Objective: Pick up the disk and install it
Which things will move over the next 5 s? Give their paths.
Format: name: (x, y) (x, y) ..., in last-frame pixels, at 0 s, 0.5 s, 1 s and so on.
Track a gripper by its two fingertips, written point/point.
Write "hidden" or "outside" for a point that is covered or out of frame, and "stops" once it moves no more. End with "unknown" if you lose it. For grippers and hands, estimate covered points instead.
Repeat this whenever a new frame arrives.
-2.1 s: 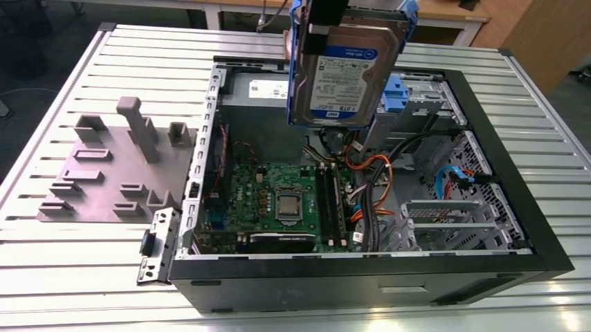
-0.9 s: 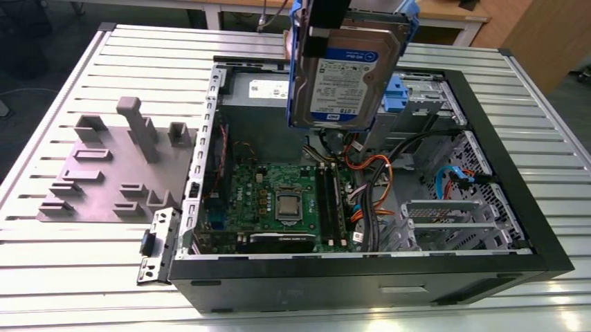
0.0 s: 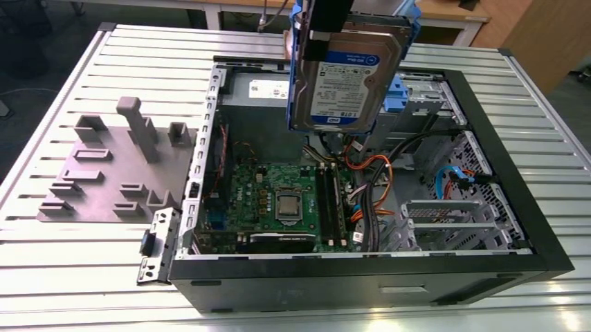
hard disk in blue caddy: (344, 74) (344, 76) (345, 77) (346, 80) (346, 82) (347, 85) (348, 87) (349, 89) (350, 91) stops
black robot gripper: (314, 60)/(315, 50) (314, 62)/(315, 52) (314, 64)/(315, 53) (314, 66)/(315, 55) (315, 68)/(316, 57) (315, 71)/(316, 60) (315, 73)/(316, 62) (316, 76)/(317, 65) (316, 77)/(317, 66) stops

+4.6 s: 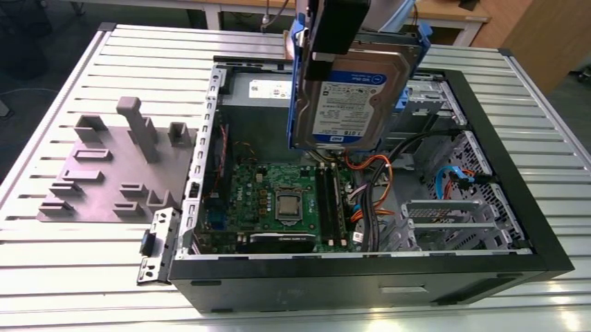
hard disk in blue caddy: (350, 93) (351, 96) (352, 100) (353, 104) (365, 109) (374, 112) (374, 112) (375, 117) (377, 125) (388, 129) (397, 133)
black robot gripper: (317, 79)/(318, 68) (317, 83)/(318, 72) (318, 87)/(319, 76) (319, 91)/(319, 80) (331, 96)/(331, 85) (340, 99)/(340, 88) (341, 99)/(341, 88) (342, 105)/(342, 94) (343, 114)/(342, 102) (353, 118)/(352, 106) (364, 123)/(363, 111)

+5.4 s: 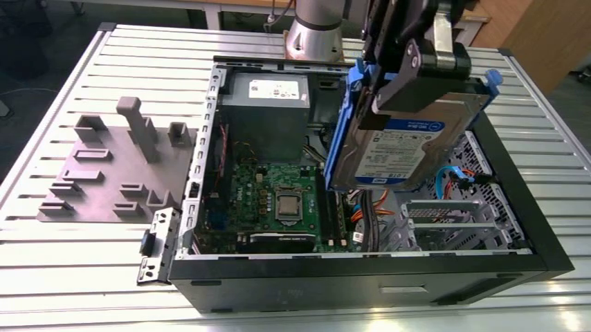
hard disk in blue caddy: (404, 137) (411, 142) (422, 149) (433, 156) (442, 161) (450, 164) (458, 167) (465, 170) (471, 171) (479, 172) (486, 173)
black robot gripper: (371, 128)/(369, 116) (380, 135)/(377, 123) (392, 142)/(389, 130) (406, 149)/(402, 137) (417, 155)/(413, 142) (427, 159)/(423, 146) (437, 163)/(432, 150) (445, 165)/(441, 152) (454, 167)/(449, 154) (463, 168)/(457, 155) (471, 170)/(465, 157)

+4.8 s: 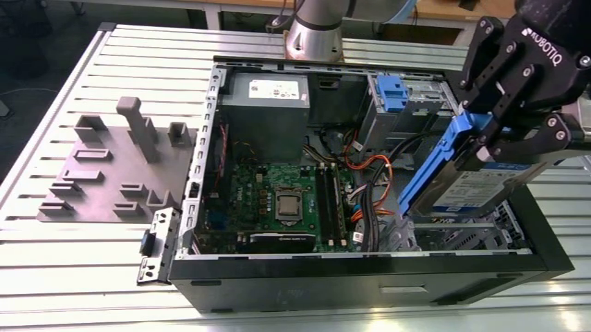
hard disk in blue caddy: (484, 172) (489, 175) (492, 177) (492, 178) (492, 179) (492, 178) (491, 178) (489, 181) (487, 184) (485, 186) (483, 188)
black robot gripper: (468, 169)/(463, 156) (475, 172)/(470, 159) (479, 174)/(474, 161) (479, 176)/(474, 163) (479, 176)/(473, 163) (478, 176)/(472, 163) (477, 176)/(471, 163) (474, 178)/(468, 165) (471, 181)/(465, 168) (468, 184)/(462, 171) (465, 187)/(460, 174)

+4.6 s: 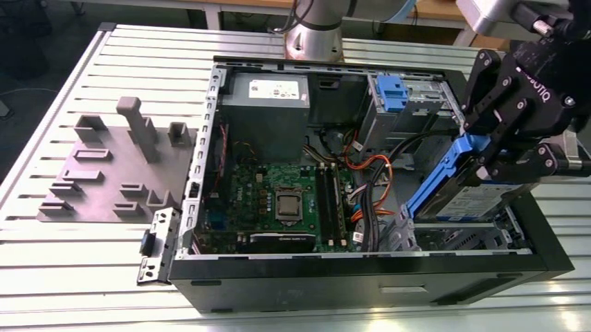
hard disk in blue caddy: (485, 186) (483, 188) (481, 190) (479, 192) (478, 193) (473, 197) (446, 218) (435, 227) stops
black robot gripper: (467, 184)/(462, 172) (465, 187)/(459, 174) (462, 190)/(456, 177) (459, 192)/(454, 180) (458, 194)/(452, 180) (458, 194)/(451, 178) (456, 198)/(444, 167) (453, 201)/(440, 166) (450, 205)/(438, 171) (445, 208)/(435, 175) (440, 211)/(432, 181)

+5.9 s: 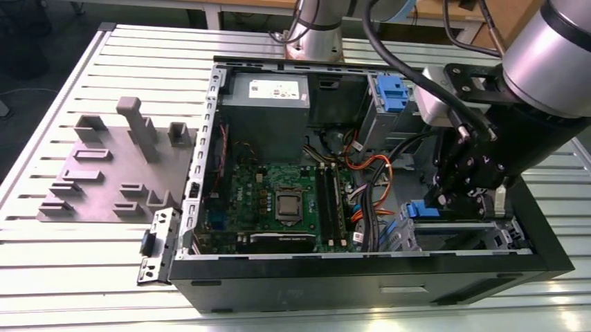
black robot gripper: (432, 205)/(430, 199) (432, 205)/(430, 200) (432, 206)/(430, 200) (432, 206)/(430, 200) (436, 205)/(434, 200) (444, 205)/(442, 199) (453, 204)/(452, 199) (461, 203)/(460, 197) (466, 201)/(464, 196) (473, 201)/(471, 196) (482, 201)/(479, 196)

